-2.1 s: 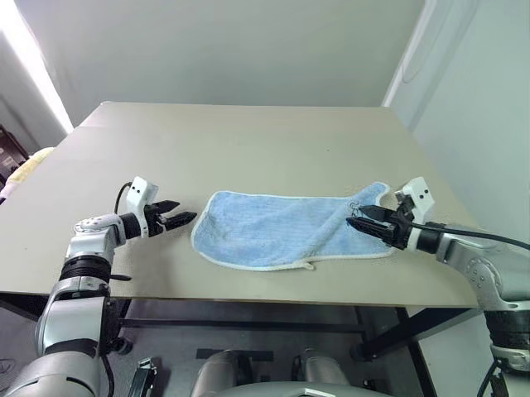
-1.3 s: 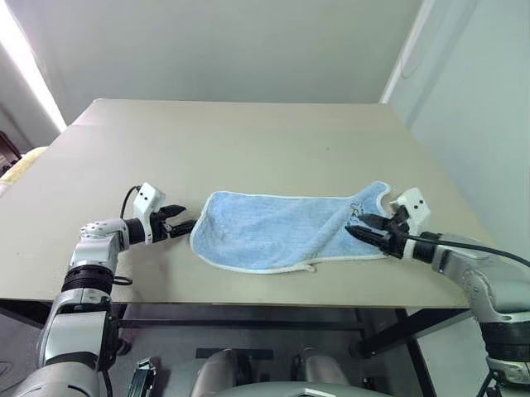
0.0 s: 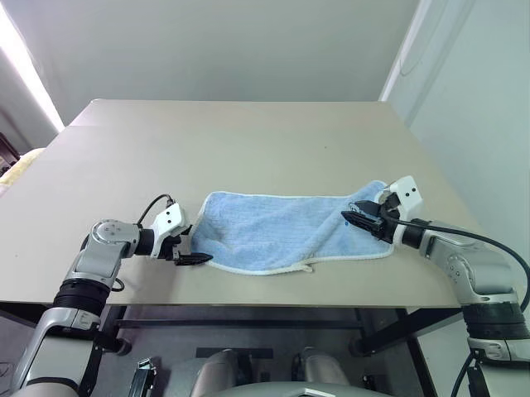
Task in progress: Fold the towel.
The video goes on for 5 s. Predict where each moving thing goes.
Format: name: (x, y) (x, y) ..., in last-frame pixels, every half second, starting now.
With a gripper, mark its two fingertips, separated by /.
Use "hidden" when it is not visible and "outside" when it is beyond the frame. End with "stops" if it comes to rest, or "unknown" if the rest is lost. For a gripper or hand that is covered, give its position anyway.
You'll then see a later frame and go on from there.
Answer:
light blue towel: (287, 229) (287, 229) (289, 229) (291, 227) (291, 225) (290, 226) (289, 228) (289, 193) (287, 167) (282, 192) (278, 217)
left gripper: (198, 229)/(213, 257) (194, 228)/(203, 256) (200, 238)/(209, 264) (202, 246)/(207, 250) (197, 240)/(199, 241) (198, 238)/(200, 239) (199, 235)/(201, 237) (197, 186)/(198, 188) (191, 151)/(192, 154) (181, 189)/(182, 191) (170, 226)/(171, 228)
right gripper: (354, 203)/(341, 213) (360, 204)/(346, 214) (362, 208)/(348, 217) (369, 215)/(354, 224) (386, 235)/(371, 244) (381, 242)/(371, 249) (377, 250)/(371, 254) (387, 182)/(384, 184) (398, 133)/(397, 134) (394, 181)/(392, 182) (390, 229)/(388, 231)

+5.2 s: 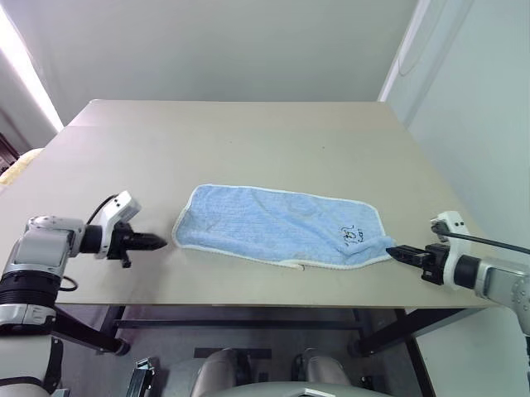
light blue towel: (277, 227) (276, 226) (276, 226) (276, 226) (279, 225) (281, 223) (282, 220) (284, 216) (281, 209) (272, 203) (262, 215)
left gripper: (166, 241)/(167, 243) (184, 226)/(187, 243) (187, 231)/(189, 256) (189, 227)/(188, 253) (199, 238)/(198, 263) (199, 226)/(203, 249) (197, 222)/(201, 238) (191, 223)/(194, 229) (182, 206)/(183, 207) (166, 202)/(168, 204) (152, 217)/(154, 220)
right gripper: (388, 248)/(386, 250) (379, 238)/(376, 239) (379, 237)/(376, 238) (379, 241)/(377, 243) (382, 240)/(379, 241) (381, 239)/(379, 241) (383, 233)/(381, 234) (387, 222)/(384, 224) (385, 213)/(382, 214) (378, 218)/(376, 220) (373, 240)/(370, 242)

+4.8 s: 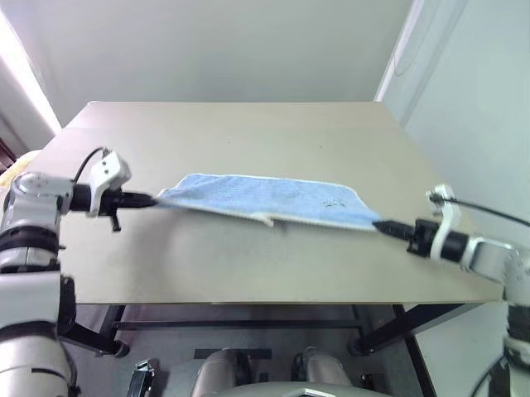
light blue towel: (267, 199) (259, 223) (254, 236) (257, 229) (255, 224) (255, 223) (253, 224) (248, 224) (250, 221) (277, 219) (292, 218)
left gripper: (157, 200)/(158, 203) (158, 219)/(159, 221) (166, 222)/(168, 224) (173, 204)/(174, 206) (169, 193)/(177, 200) (170, 191)/(186, 204) (210, 195)/(217, 213) (232, 202)/(238, 223) (226, 200)/(233, 220) (220, 200)/(229, 218) (215, 199)/(225, 216)
right gripper: (374, 222)/(372, 223) (367, 237)/(365, 238) (359, 232)/(357, 232) (357, 220)/(355, 219) (352, 212)/(350, 210) (352, 213)/(350, 207) (366, 241)/(362, 221) (342, 246)/(334, 222) (336, 230)/(326, 205) (365, 207)/(359, 195) (367, 193)/(365, 191)

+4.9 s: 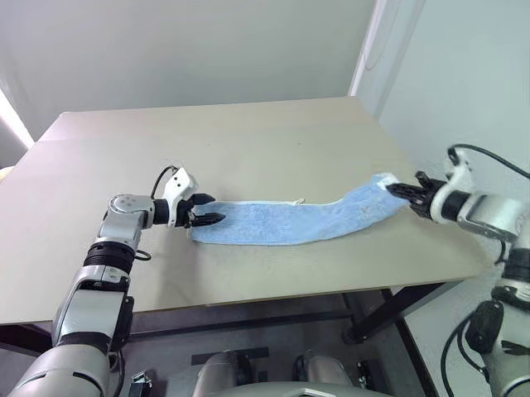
light blue towel: (298, 218) (269, 219) (264, 221) (264, 221) (266, 220) (266, 220) (268, 220) (266, 219) (236, 216) (258, 212) (270, 215)
left gripper: (215, 199)/(225, 216) (214, 197)/(225, 214) (214, 197)/(224, 213) (199, 202)/(212, 213) (196, 215)/(210, 225) (210, 218)/(212, 219) (209, 220)/(211, 221) (202, 218)/(204, 220) (171, 208)/(173, 210) (234, 184)/(236, 186) (281, 202)/(283, 204)
right gripper: (388, 189)/(386, 187) (285, 208)/(283, 207) (268, 215)/(267, 214) (315, 193)/(299, 202) (287, 222)/(274, 231) (296, 210)/(279, 222) (303, 212)/(286, 224) (308, 215)/(291, 226) (318, 201)/(303, 215) (320, 213)/(306, 226) (329, 217)/(312, 228)

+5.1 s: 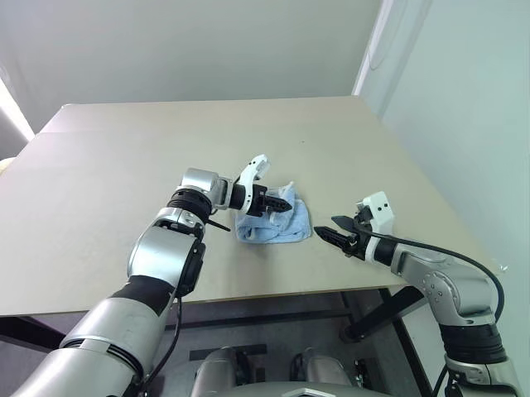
light blue towel: (272, 216) (275, 214) (270, 214) (271, 216) (264, 217) (262, 217) (265, 216) (260, 210) (274, 194) (347, 155) (340, 196)
left gripper: (291, 206)/(292, 208) (308, 205)/(310, 208) (251, 165)/(263, 175) (208, 183)/(221, 199) (215, 195)/(223, 216) (213, 195)/(221, 215) (212, 195)/(220, 215) (207, 200)/(216, 219) (204, 203)/(214, 222) (208, 201)/(218, 220) (211, 200)/(220, 220)
right gripper: (331, 218)/(314, 228) (336, 223)/(318, 234) (330, 194)/(311, 203) (273, 176)/(257, 186) (263, 202)/(250, 215) (274, 192)/(260, 220) (272, 213)/(266, 247) (267, 209)/(265, 231) (282, 194)/(282, 205) (350, 153)/(346, 166) (339, 193)/(330, 208)

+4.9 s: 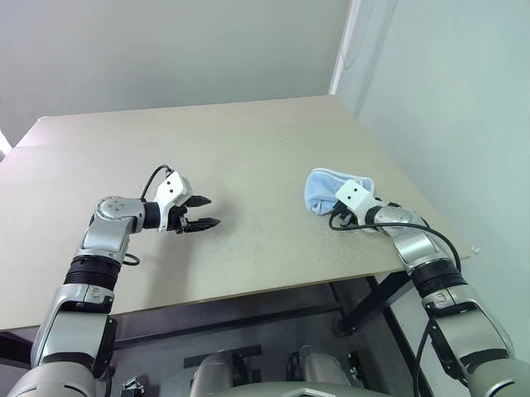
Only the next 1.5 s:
left gripper: (211, 201)/(220, 221) (211, 197)/(220, 216) (221, 195)/(229, 214) (219, 186)/(228, 204)
right gripper: (337, 198)/(330, 213) (349, 173)/(327, 189) (330, 184)/(313, 195) (350, 174)/(330, 192)

